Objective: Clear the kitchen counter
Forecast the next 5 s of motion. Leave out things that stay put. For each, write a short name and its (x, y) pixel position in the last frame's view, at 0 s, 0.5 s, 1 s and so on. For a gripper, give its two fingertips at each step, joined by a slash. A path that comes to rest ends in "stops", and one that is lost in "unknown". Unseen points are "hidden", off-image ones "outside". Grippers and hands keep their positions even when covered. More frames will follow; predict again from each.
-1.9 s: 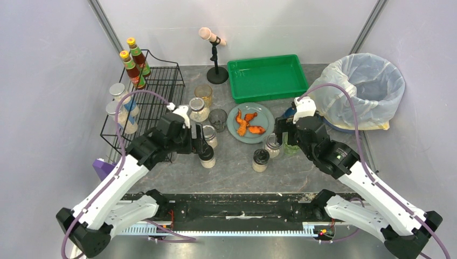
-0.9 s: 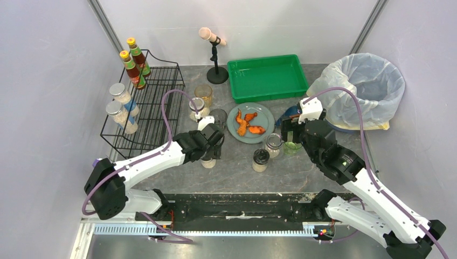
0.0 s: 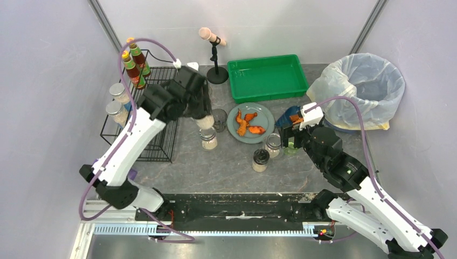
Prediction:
black-lidded shaker jar: (203, 115) (170, 75) (164, 65) stops
robot's left gripper: (192, 111)/(208, 110) (159, 71)/(174, 67) (155, 60)/(168, 56) (158, 62)/(171, 58) (159, 58)/(175, 53) (151, 53)/(170, 47) (196, 81)/(216, 84) (238, 134)/(252, 147) (253, 148)/(264, 163) (255, 151)/(265, 165) (256, 153)/(265, 164)
robot's right gripper: (279, 129)/(302, 121) (279, 129)/(302, 122) (279, 129)/(303, 123) (279, 129)/(302, 124) (279, 129)/(303, 124) (285, 127)/(310, 123) (299, 127)/(325, 126) (306, 126)/(332, 127) stops

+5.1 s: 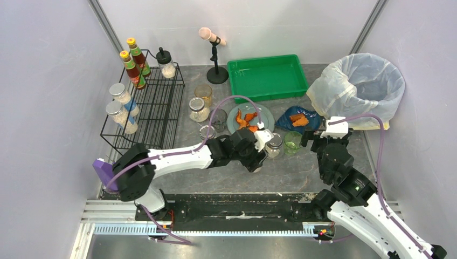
black-lidded shaker jar: (257, 160) (231, 116) (189, 81) (165, 77) (163, 76) (163, 76) (163, 76) hidden (163, 76) stops
robot's left gripper: (253, 152)/(261, 164) (232, 103)/(245, 111) (166, 71)/(183, 70) (152, 74)/(167, 71) (157, 76)/(172, 72) (155, 73)/(172, 67) (150, 76)/(169, 70) (180, 100)/(200, 106) (200, 119)/(212, 134) (205, 127)/(213, 142) (204, 127)/(212, 143)
robot's right gripper: (305, 127)/(331, 128) (302, 125)/(328, 126) (301, 125)/(327, 125) (301, 125)/(327, 125) (300, 125)/(326, 125) (301, 125)/(327, 125) (300, 125)/(326, 124) (296, 128)/(321, 125) stops

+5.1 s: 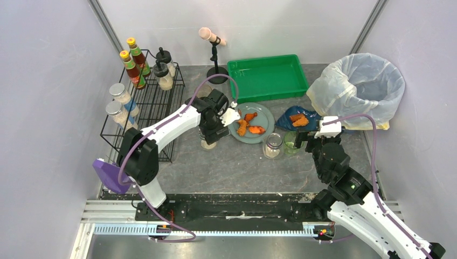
silver-lidded glass jar: (208, 137) (208, 138) (207, 131) (190, 108) (167, 95) (158, 91) (157, 90) stops
robot's left gripper: (204, 127)/(211, 142) (205, 130)/(212, 142) (198, 127)/(212, 134) (184, 99)/(201, 102) (150, 90)/(168, 88) (147, 89)/(163, 87) (147, 84)/(163, 82) stops

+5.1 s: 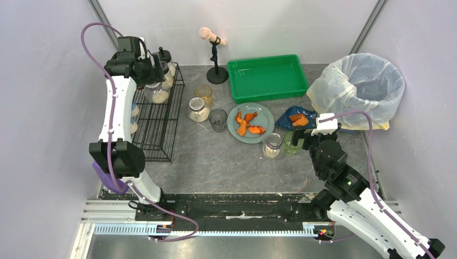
silver-lidded glass jar: (199, 109) (199, 109) (199, 109) (199, 109) (199, 109) (198, 113) (190, 106) (177, 100) (166, 103) (154, 106) (153, 105)
robot's left gripper: (145, 84)/(163, 80) (163, 85)/(182, 85) (183, 97)/(200, 100) (187, 100)/(204, 104) (190, 103)/(205, 106) (192, 107)/(205, 109) (183, 98)/(198, 100) (157, 93)/(175, 93) (143, 101)/(161, 100) stops

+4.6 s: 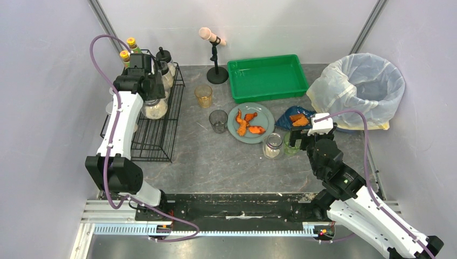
silver-lidded glass jar: (272, 145) (272, 145) (272, 145) (272, 145) (272, 145) (272, 145) (272, 145) (272, 145) (269, 146) (253, 138) (199, 109)
robot's left gripper: (143, 99)/(160, 96) (143, 97)/(160, 96) (141, 98)/(159, 96) (140, 93)/(160, 91) (191, 95)/(208, 102) (246, 118)/(257, 131) (266, 136)/(275, 151) (272, 134)/(280, 148) (270, 136)/(277, 149) (254, 126)/(265, 139) (193, 97)/(209, 102)
robot's right gripper: (291, 127)/(315, 125) (290, 128)/(315, 125) (290, 128)/(315, 125) (290, 128)/(314, 125) (290, 128)/(315, 125) (298, 126)/(323, 125) (310, 126)/(335, 129) (312, 127)/(337, 130) (312, 127)/(338, 130) (308, 126)/(333, 128) (296, 124)/(321, 124)

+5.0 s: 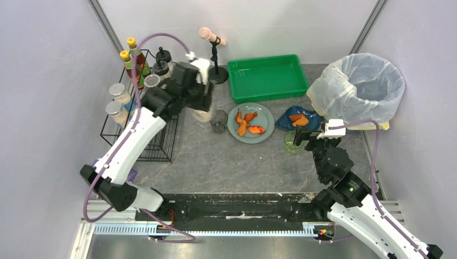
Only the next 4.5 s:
silver-lidded glass jar: (201, 109) (152, 112) (150, 122) stops
robot's left gripper: (194, 97)/(210, 102) (141, 102)/(159, 100) (139, 113)/(157, 111) (138, 114)/(155, 111) (136, 105)/(156, 102) (135, 96)/(156, 92) (154, 104)/(173, 102) (192, 108)/(208, 111) (197, 116)/(213, 120) (207, 116)/(222, 120)
robot's right gripper: (297, 125)/(322, 124) (293, 123)/(318, 121) (292, 123)/(317, 121) (291, 124)/(315, 121) (289, 125)/(313, 121) (288, 127)/(312, 123) (281, 133)/(304, 127) (271, 132)/(293, 127) (267, 126)/(289, 122) (282, 134)/(300, 132)

